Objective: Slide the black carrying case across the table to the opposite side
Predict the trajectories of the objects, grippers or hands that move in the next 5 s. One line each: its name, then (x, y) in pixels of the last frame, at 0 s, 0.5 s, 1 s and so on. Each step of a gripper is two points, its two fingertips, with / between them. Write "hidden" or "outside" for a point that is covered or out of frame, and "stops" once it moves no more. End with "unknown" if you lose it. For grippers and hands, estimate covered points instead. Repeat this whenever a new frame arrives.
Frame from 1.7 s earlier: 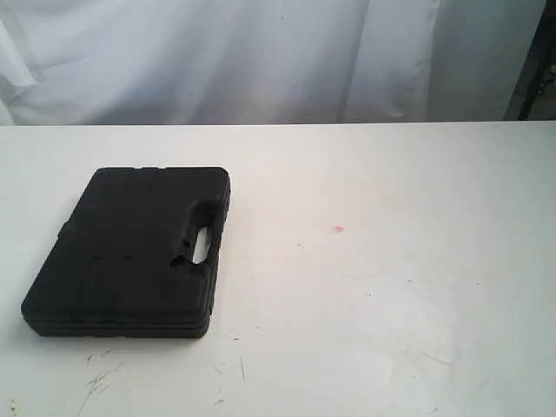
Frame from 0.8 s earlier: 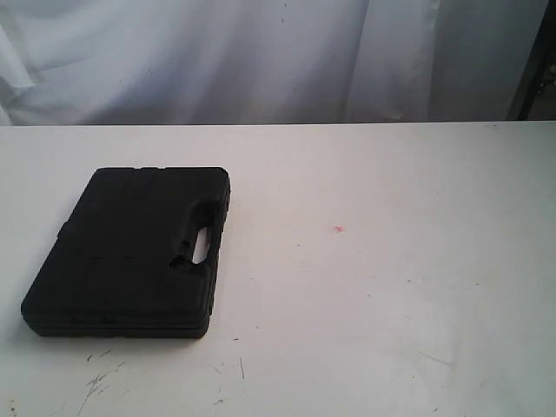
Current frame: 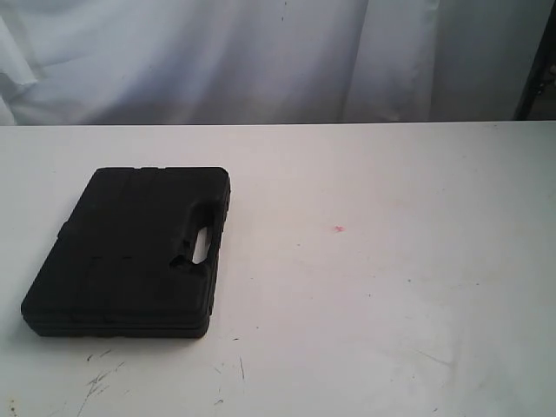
black plastic carrying case: (136, 248) (136, 248) (136, 248) (136, 248) (136, 248) (136, 248) (136, 248) (136, 248) (168, 252) (207, 256) (234, 251)
left gripper: outside outside (68, 158)/(76, 152) (126, 185)/(135, 182) (184, 212)/(195, 211) (195, 225)/(211, 223) (203, 238)/(225, 235) (202, 251)/(226, 248) (235, 254)/(255, 252) (274, 256)/(294, 254) (300, 250)/(320, 245)

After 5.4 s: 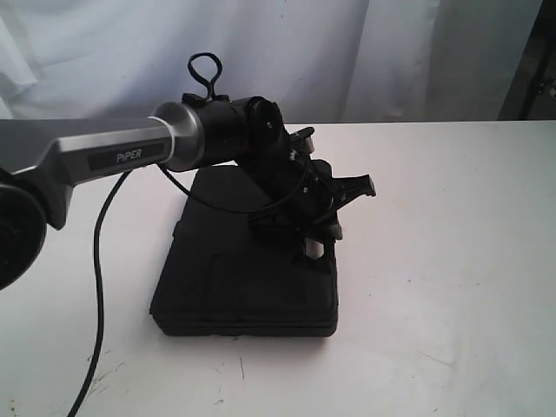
black plastic carrying case: (255, 247) (262, 243) (269, 240) (274, 241) stops
left gripper: (320, 244)/(340, 239) (328, 240)/(347, 235) (336, 236)/(355, 232) (338, 235)/(364, 228) (337, 222)/(379, 214) (349, 180)/(360, 181) (298, 184)/(306, 180) (247, 189)/(252, 179) (208, 203)/(214, 191) (179, 217)/(188, 204) outside

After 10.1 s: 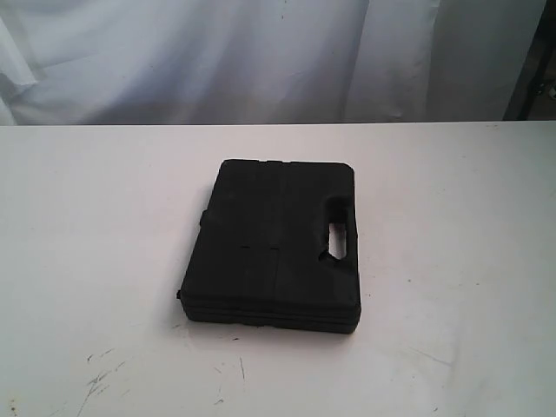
black plastic carrying case: (275, 243) (275, 243) (275, 243) (275, 243) (275, 243) (275, 243) (276, 244) (276, 244) (328, 245) (389, 244) (415, 242)
right gripper: outside outside outside (532, 217)/(537, 233) (451, 179)/(461, 190) (373, 197)/(387, 203) (347, 220)/(365, 224) (344, 239)/(360, 241) (391, 241)/(408, 243) (448, 239)/(465, 242) (474, 237)/(490, 240)

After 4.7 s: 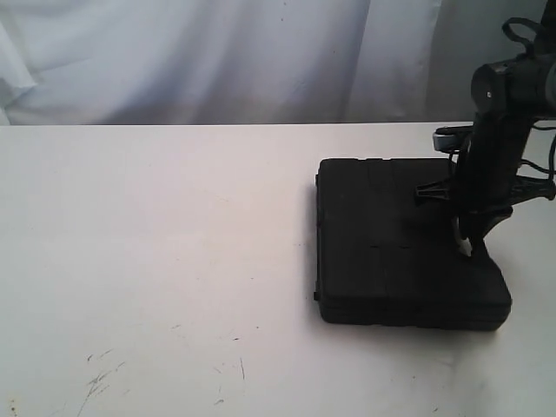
black plastic carrying case: (404, 242) (420, 242) (434, 242) stops
right gripper: (463, 238)/(480, 241) (479, 237)/(495, 240) (492, 236)/(509, 239) (490, 218)/(519, 221) (506, 163)/(518, 165) outside outside outside outside outside outside

